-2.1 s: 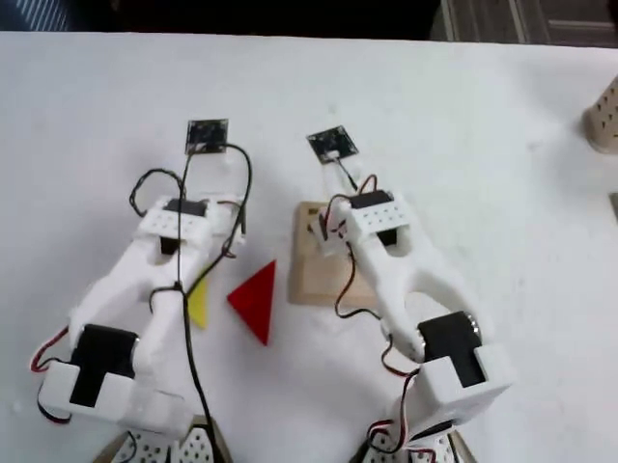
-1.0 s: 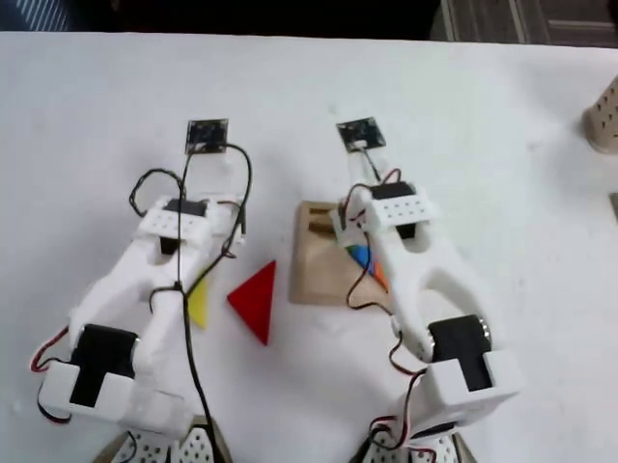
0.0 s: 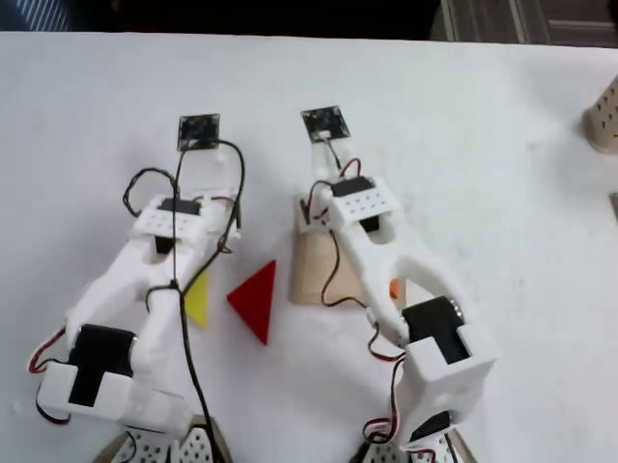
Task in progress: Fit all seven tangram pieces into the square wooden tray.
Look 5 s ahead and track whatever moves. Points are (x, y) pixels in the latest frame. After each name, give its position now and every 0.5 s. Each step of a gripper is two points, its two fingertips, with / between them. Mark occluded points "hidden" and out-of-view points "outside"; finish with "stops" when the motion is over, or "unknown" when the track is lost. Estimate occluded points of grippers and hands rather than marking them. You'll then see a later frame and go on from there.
left gripper: (208, 237)/(198, 237) (207, 237)/(197, 237) (207, 237)/(197, 237) (207, 237)/(197, 237) (207, 237)/(197, 237) (207, 237)/(197, 237) (157, 230)/(148, 233) (112, 264)/(103, 267) (105, 273)/(96, 275) (108, 275)/(98, 276) (109, 278)/(99, 278)
right gripper: (328, 226)/(338, 223) (363, 211)/(373, 209) (367, 221)/(376, 220) (365, 241)/(375, 239) (364, 260)/(374, 258) (366, 259)/(376, 256) (365, 256)/(375, 253) (363, 256)/(373, 253) (360, 264)/(369, 261) (354, 276)/(363, 273) (335, 291)/(346, 285)

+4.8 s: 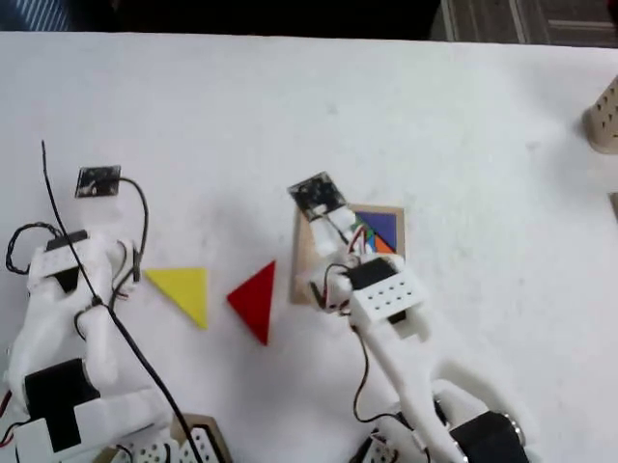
left gripper: (109, 278)/(99, 278) (109, 278)/(99, 278) (128, 285)/(110, 285) (158, 289)/(128, 292) (210, 274)/(157, 293) (230, 256)/(161, 295) (225, 264)/(162, 292) (222, 268)/(162, 290) (220, 264)/(158, 295) (218, 267)/(161, 298) (226, 267)/(170, 292)
right gripper: (340, 287)/(350, 283) (327, 296)/(341, 288) (328, 294)/(348, 284) (330, 292)/(354, 279) (332, 292)/(354, 279) (332, 294)/(354, 281) stops

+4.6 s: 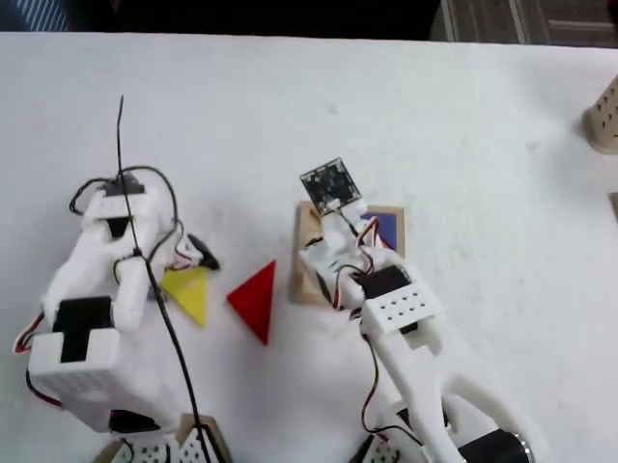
yellow triangle: (185, 288) (193, 285) (201, 282) (203, 284) (200, 289) (197, 294) (190, 292) (163, 304) (145, 313) hidden hidden
left gripper: (218, 268)/(162, 298) (228, 267)/(172, 290) (238, 266)/(182, 283) (242, 270)/(185, 281) (243, 278)/(183, 283) (243, 286)/(181, 285) (240, 290)/(181, 285) (227, 288)/(183, 285) (208, 284)/(182, 283) (190, 281)/(178, 280) (185, 282)/(176, 280)

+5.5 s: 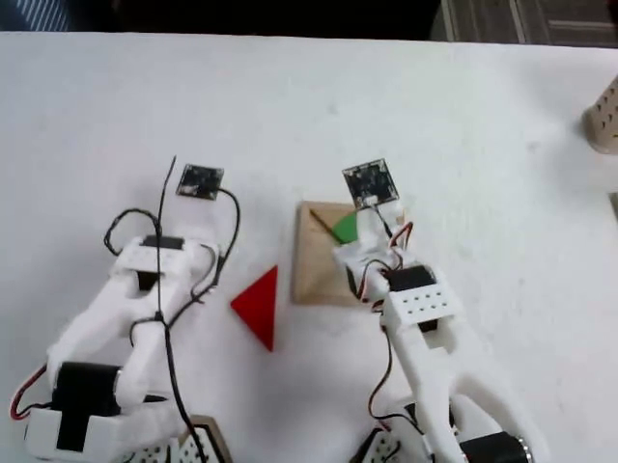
left gripper: (185, 282)/(176, 280) (185, 282)/(176, 280) (185, 282)/(176, 280) (202, 285)/(192, 282) (214, 287)/(204, 284) (209, 288)/(200, 286) (156, 287)/(145, 286) (152, 289)/(116, 299) (193, 292)/(123, 318) (187, 287)/(123, 318) (181, 283)/(123, 318)

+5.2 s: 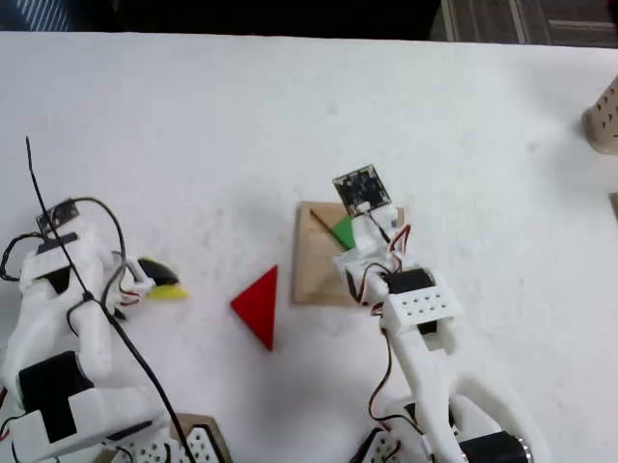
yellow triangle: (144, 285) (144, 282) (145, 281) (150, 281) (160, 279) (167, 278) (166, 280) (161, 281) (154, 281) (152, 284) (170, 268)
left gripper: (179, 282)/(123, 318) (164, 261)/(108, 303) (156, 250)/(101, 294) (164, 248)/(110, 288) (186, 234)/(129, 268) (209, 245)/(145, 268) (196, 262)/(150, 269) (177, 267)/(152, 266) (163, 267)/(151, 266) (160, 270)/(148, 269) (178, 256)/(166, 254)
right gripper: (356, 297)/(378, 287) (356, 297)/(378, 287) (356, 298)/(377, 287) (354, 301)/(376, 288) (354, 301)/(376, 288) (354, 301)/(376, 288) (354, 301)/(376, 288) (354, 301)/(376, 288) (354, 301)/(376, 288) (397, 292)/(418, 287) (417, 295)/(438, 293)

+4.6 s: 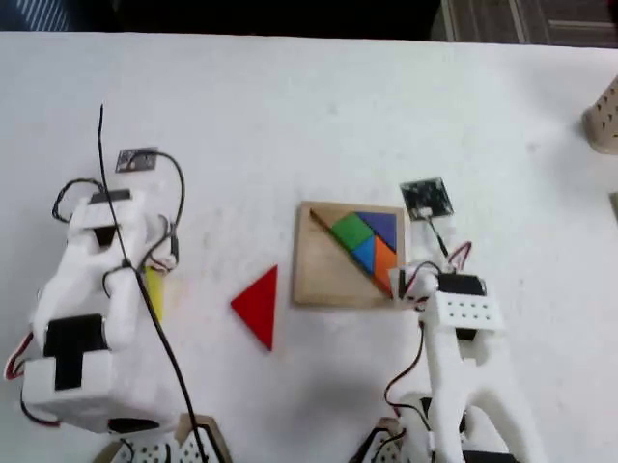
yellow triangle: (151, 287) (175, 263) (215, 251) (280, 257) (296, 250) (306, 244) (295, 242) (285, 240) (285, 240) (294, 245) (308, 252)
left gripper: (159, 271)/(147, 270) (183, 252)/(171, 250) (223, 244)/(212, 240) (289, 250)/(277, 246) (305, 245)/(293, 241) (318, 239)/(305, 235) (317, 230)/(297, 224) (317, 221)/(289, 213) (271, 222)/(254, 220) (284, 232)/(269, 232) (302, 240)/(287, 241)
right gripper: (407, 294)/(428, 290) (420, 295)/(441, 294) (428, 296)/(449, 296) (429, 296)/(450, 296) (431, 298)/(452, 298) stops

